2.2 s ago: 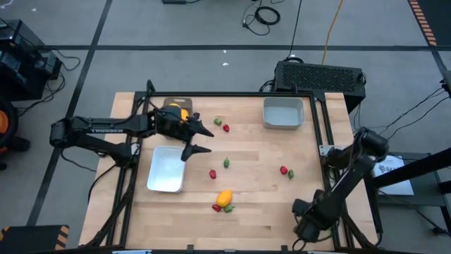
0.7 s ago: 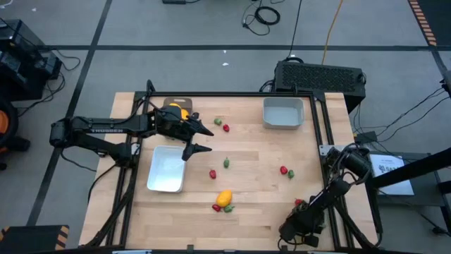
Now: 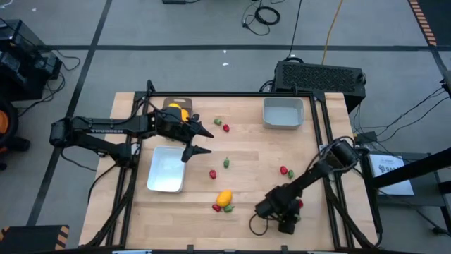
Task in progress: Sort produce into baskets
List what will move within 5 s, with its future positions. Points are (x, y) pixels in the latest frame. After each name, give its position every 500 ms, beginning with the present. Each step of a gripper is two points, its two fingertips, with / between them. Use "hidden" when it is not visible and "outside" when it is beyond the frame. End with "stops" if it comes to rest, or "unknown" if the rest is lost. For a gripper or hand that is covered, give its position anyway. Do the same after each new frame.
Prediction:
robot's left gripper: (214, 137)/(211, 151) (212, 139)/(210, 153) (212, 139)/(210, 153) (211, 141)/(210, 155) (216, 163)/(215, 177) (223, 188)/(226, 203) (221, 188)/(227, 201) (221, 189)/(226, 202) (215, 187)/(219, 201) (212, 187)/(215, 200) (214, 182)/(216, 195)
robot's right gripper: (295, 221)/(296, 216) (290, 216)/(292, 211) (296, 215)/(297, 207) (294, 203)/(295, 193) (272, 191)/(276, 181) (260, 193)/(264, 183) stops

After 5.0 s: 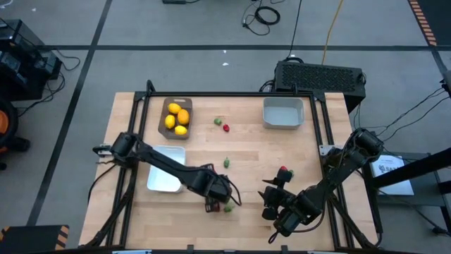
robot's left gripper: (214, 182)/(216, 195) (203, 130)/(208, 142) (175, 105)/(184, 112) (171, 103)/(182, 109) (172, 101)/(184, 108) (199, 126)/(206, 139) (215, 167)/(213, 182) (215, 166)/(213, 181) (215, 169)/(213, 180) (213, 170)/(211, 177) (206, 160)/(205, 167)
robot's right gripper: (259, 190)/(263, 181) (259, 191)/(263, 181) (259, 191)/(263, 181) (260, 190)/(264, 180) (260, 190)/(264, 180) (258, 188)/(262, 178) (256, 189)/(260, 179) (254, 188)/(258, 178) (252, 187)/(256, 178) (242, 196)/(245, 185) (240, 195)/(242, 188)

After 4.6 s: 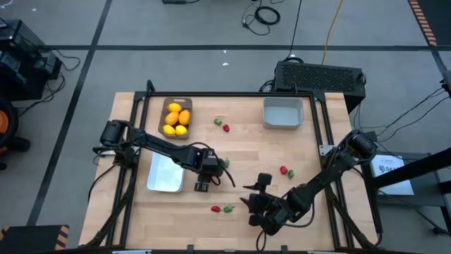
robot's left gripper: (212, 169)/(211, 176) (201, 158)/(201, 165) (186, 152)/(187, 159) (171, 154)/(173, 161) (173, 160)/(175, 167) (178, 155)/(182, 169) (208, 159)/(210, 174) (214, 187)/(213, 202) (215, 201)/(213, 216) (218, 203)/(215, 218) (218, 203)/(216, 215)
robot's right gripper: (241, 197)/(243, 187) (238, 193)/(240, 186) (225, 187)/(225, 187) (228, 167)/(228, 167) (242, 180)/(242, 180) (246, 186)/(246, 186) (246, 183)/(246, 183) (246, 185)/(246, 185) (243, 189)/(243, 189) stops

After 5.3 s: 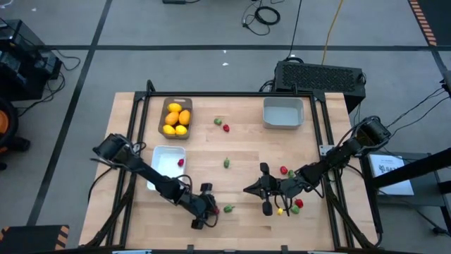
small red pepper: (216, 210) hidden hidden hidden (159, 175) stops
robot's left gripper: (217, 208)/(216, 215) (209, 196)/(208, 200) (178, 168)/(178, 172) (164, 161)/(164, 165) (163, 156)/(165, 166) (204, 169)/(203, 181) (250, 168)/(249, 180) (285, 162)/(283, 172) (290, 164)/(286, 174) stops
robot's right gripper: (243, 190)/(243, 190) (244, 192)/(244, 192) (237, 189)/(237, 189) (242, 190)/(242, 190) (245, 196)/(245, 196) (267, 198)/(267, 198) (286, 199)/(286, 199) stops

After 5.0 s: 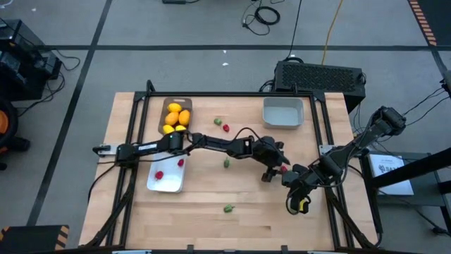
red strawberry: (283, 170) (283, 170) (283, 170) (282, 170) (279, 170) (265, 168) (228, 166) (204, 164) hidden hidden hidden
robot's left gripper: (290, 165)/(286, 175) (287, 166)/(284, 175) (286, 167)/(282, 177) (285, 168)/(281, 177) (284, 170)/(282, 175) (268, 165)/(266, 169) (230, 153)/(229, 157) (191, 163)/(191, 168) (167, 167)/(169, 171) (168, 166)/(171, 172) (172, 165)/(176, 176)
robot's right gripper: (288, 197)/(288, 197) (288, 197)/(288, 197) (288, 197)/(288, 197) (288, 197)/(288, 197) (288, 197)/(288, 197) (288, 198)/(288, 198) (285, 199)/(285, 199) (280, 198)/(280, 198) (274, 191)/(274, 191) (271, 186)/(271, 186) (271, 186)/(271, 186)

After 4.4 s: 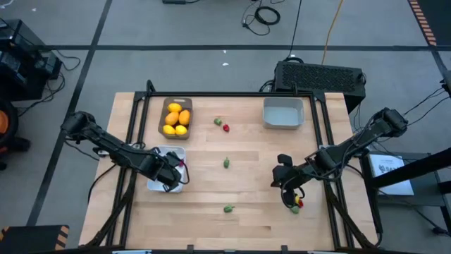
robot's left gripper: (168, 167)/(170, 172) (169, 166)/(173, 177) (205, 147)/(206, 159) (224, 130)/(223, 140) (230, 125)/(228, 135) (227, 122)/(226, 132) (225, 123)/(224, 132) (226, 126)/(225, 131) (223, 128)/(223, 133) (194, 158)/(194, 163) (172, 163)/(173, 168)

